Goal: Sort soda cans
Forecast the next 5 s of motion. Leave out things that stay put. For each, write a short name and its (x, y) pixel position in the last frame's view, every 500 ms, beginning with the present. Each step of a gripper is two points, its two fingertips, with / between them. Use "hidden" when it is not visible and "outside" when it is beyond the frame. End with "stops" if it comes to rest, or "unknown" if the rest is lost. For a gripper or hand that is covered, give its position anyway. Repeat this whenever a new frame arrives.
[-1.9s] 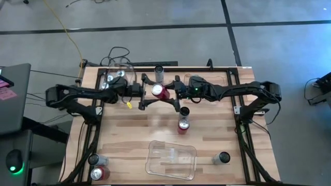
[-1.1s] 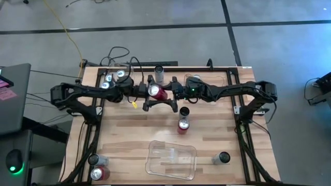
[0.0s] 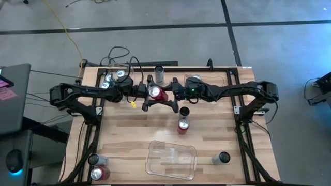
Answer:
red soda can: (158, 94) (158, 93) (158, 94) (158, 94) (158, 93) (160, 91) (161, 89) (165, 86) (190, 83) (202, 83) (206, 84)
robot's left gripper: (165, 88)/(164, 100) (165, 89)/(163, 100) (165, 90)/(164, 101) (166, 91)/(164, 102) (165, 89)/(164, 100) (166, 87)/(165, 99) (166, 87)/(165, 99) (164, 84)/(164, 97) (152, 76)/(154, 90) (151, 73)/(154, 86) (151, 73)/(154, 86)
robot's right gripper: (160, 102)/(160, 90) (172, 96)/(175, 85) (164, 95)/(165, 81) (155, 100)/(155, 86) (155, 97)/(155, 87) (162, 93)/(164, 83) (161, 92)/(163, 82) (162, 86)/(164, 76) (189, 78)/(195, 70) (205, 83)/(212, 78) (205, 82)/(212, 79)

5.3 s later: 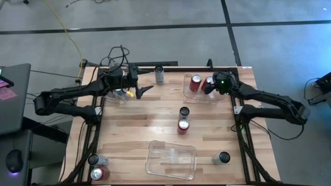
robot's left gripper: (151, 73)/(154, 86) (151, 73)/(154, 86) (151, 74)/(154, 88) (154, 88)/(154, 102) (168, 104)/(166, 118) (175, 107)/(174, 119) (175, 108)/(175, 121) (176, 108)/(175, 121) (178, 111)/(177, 124) stops
robot's right gripper: (204, 82)/(212, 79) (201, 83)/(211, 79) (207, 79)/(216, 75) (198, 101)/(204, 92) (192, 122)/(196, 111) (188, 130)/(190, 118) (184, 132)/(186, 119) (183, 130)/(186, 117) (183, 131)/(185, 118) (182, 132)/(185, 120) (184, 131)/(185, 122)

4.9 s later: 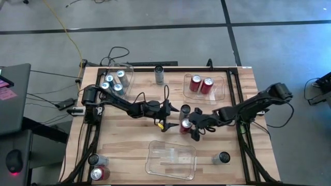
red soda can: (186, 126) (194, 119) (201, 107) (201, 93) (197, 90) (194, 92) stops
robot's left gripper: (179, 112)/(179, 125) (177, 111)/(176, 124) (166, 99)/(168, 112) (160, 95)/(163, 108) (160, 95)/(162, 108) (160, 95)/(162, 108) (158, 94)/(160, 106) (134, 90)/(139, 102) (127, 104)/(130, 116) (129, 116)/(131, 127) (129, 124)/(131, 135)
robot's right gripper: (183, 131)/(185, 121) (191, 131)/(192, 121) (196, 113)/(200, 105) (198, 90)/(204, 84) (192, 92)/(198, 86) (188, 95)/(196, 88) (189, 90)/(198, 83) (192, 85)/(202, 77) (192, 85)/(201, 76) (192, 84)/(201, 74) (192, 83)/(200, 73)

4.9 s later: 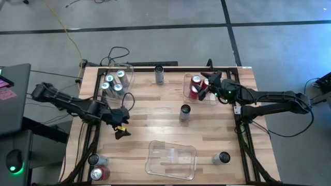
silver can with black top: (98, 160) (98, 160) (98, 160) (98, 160) (98, 160) hidden hidden hidden hidden (117, 141) hidden
robot's left gripper: (129, 124)/(131, 134) (128, 124)/(131, 135) (121, 128)/(127, 139) (99, 147)/(110, 155) (91, 151)/(103, 158) (90, 154)/(101, 162) (88, 155)/(99, 163) (94, 152)/(101, 157) (107, 136)/(113, 142) (115, 128)/(120, 135) (125, 122)/(131, 129)
robot's right gripper: (192, 83)/(200, 73) (190, 85)/(198, 75) (186, 90)/(193, 79) (185, 100)/(189, 87) (185, 104)/(189, 90) (185, 104)/(189, 90) (185, 104)/(189, 90) (185, 104)/(189, 90) (189, 102)/(193, 88) (194, 102)/(198, 88) (194, 102)/(198, 88)

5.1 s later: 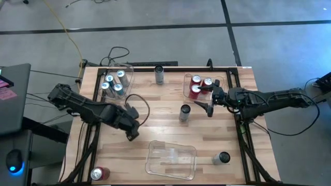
silver can with black top: hidden hidden hidden (146, 123) (147, 123) (147, 124) (147, 124) (147, 124) (154, 128) (158, 138) (161, 149)
robot's left gripper: (129, 121)/(134, 128) (142, 113)/(146, 120) (148, 114)/(151, 123) (143, 111)/(148, 122) (142, 114)/(146, 126) (140, 111)/(146, 125) (143, 114)/(148, 126) (145, 117)/(148, 125) (152, 118)/(153, 128) (161, 137)/(160, 148) (162, 142)/(161, 151)
robot's right gripper: (194, 102)/(198, 88) (193, 101)/(198, 88) (188, 104)/(192, 91) (188, 104)/(192, 91) (189, 110)/(191, 96) stops

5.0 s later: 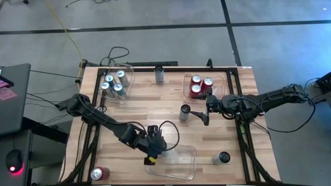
silver can with black top: (185, 113) (185, 113) (185, 113) (185, 113) (185, 113) (185, 113) (185, 112) (184, 115) (182, 120) (180, 132) (179, 144)
robot's left gripper: (162, 142)/(161, 151) (162, 139)/(161, 150) (162, 139)/(162, 150) (162, 138)/(162, 151) (161, 135)/(161, 149) (158, 120)/(161, 134) (151, 109)/(157, 121) (142, 106)/(150, 116) (131, 98)/(140, 107) stops
robot's right gripper: (189, 112)/(191, 98) (189, 112)/(192, 98) (189, 112)/(192, 98) (189, 112)/(192, 98) (184, 110)/(187, 96) (183, 114)/(186, 100) (183, 114)/(186, 102) (183, 115)/(185, 108) (181, 119)/(182, 111) (188, 140)/(187, 130) (178, 149)/(177, 139)

